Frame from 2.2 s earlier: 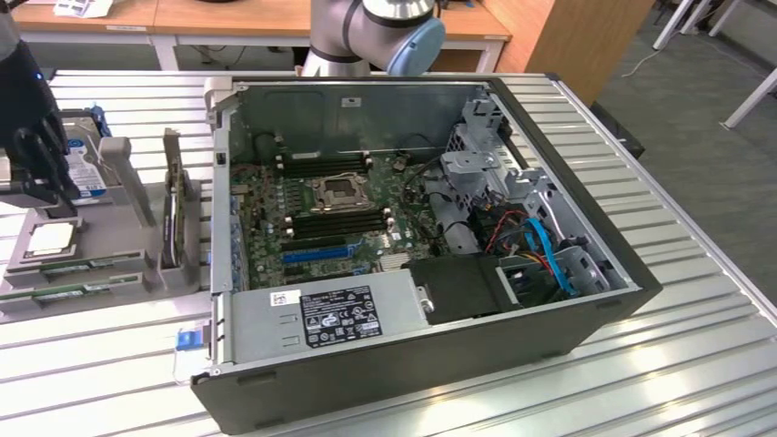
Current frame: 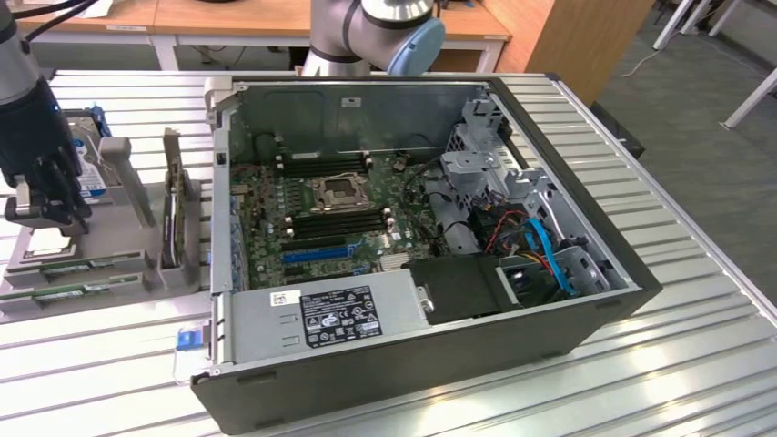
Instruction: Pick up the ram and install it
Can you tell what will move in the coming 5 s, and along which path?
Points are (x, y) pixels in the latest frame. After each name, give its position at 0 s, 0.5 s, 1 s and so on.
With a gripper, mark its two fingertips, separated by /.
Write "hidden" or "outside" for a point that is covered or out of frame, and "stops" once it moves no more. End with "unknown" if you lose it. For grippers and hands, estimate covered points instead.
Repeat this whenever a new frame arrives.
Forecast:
black two-finger gripper: (56, 227)/(75, 233) (57, 228)/(76, 234) (57, 230)/(77, 236) (58, 231)/(77, 237) (56, 234)/(76, 240) (53, 239)/(74, 244) (49, 243)/(71, 248) (46, 247)/(69, 251) (44, 251)/(67, 255) stops

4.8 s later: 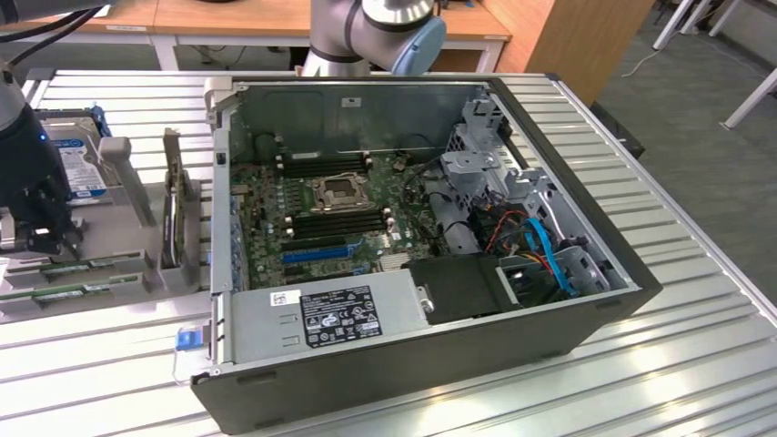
black two-finger gripper: (44, 254)/(67, 257) (45, 256)/(68, 259) (47, 258)/(69, 261) (49, 260)/(71, 262) (51, 262)/(73, 264) (53, 266)/(75, 267) (54, 267)/(76, 268) (54, 268)/(76, 269) (53, 271)/(75, 271) stops

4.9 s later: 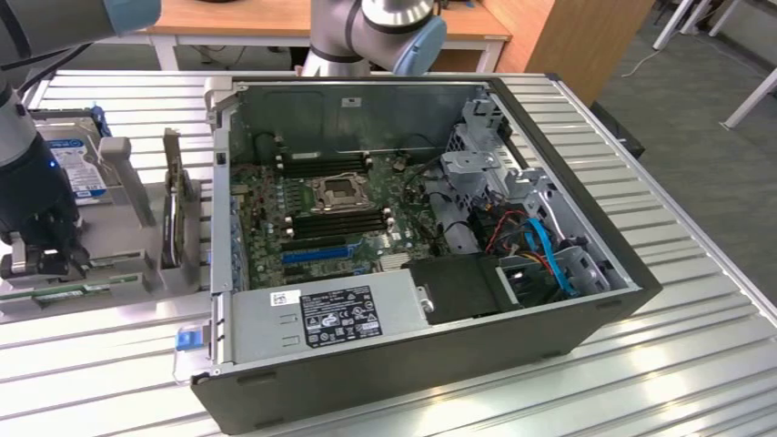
black two-finger gripper: (52, 276)/(74, 276) (54, 278)/(75, 277) (56, 281)/(76, 279) (58, 285)/(78, 282) (60, 287)/(80, 284) (63, 289)/(82, 286) (65, 290)/(83, 287) stops

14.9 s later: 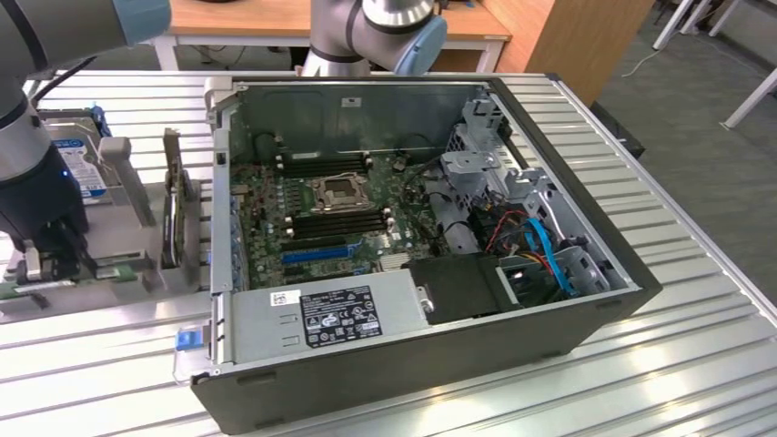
green RAM stick: (60, 282) (56, 278) (53, 274) (50, 270) (46, 266) (42, 262) (39, 257) (35, 254) (32, 250) (29, 245) (25, 240)
black two-finger gripper: (67, 280)/(70, 278) (64, 276)/(67, 273) (61, 271)/(64, 269) (57, 267)/(61, 264) (53, 262)/(57, 260) (50, 258)/(54, 256) (46, 254)/(51, 251) (43, 250)/(48, 247) (40, 246)/(45, 244) (37, 241)/(42, 239) (34, 236)/(39, 233)

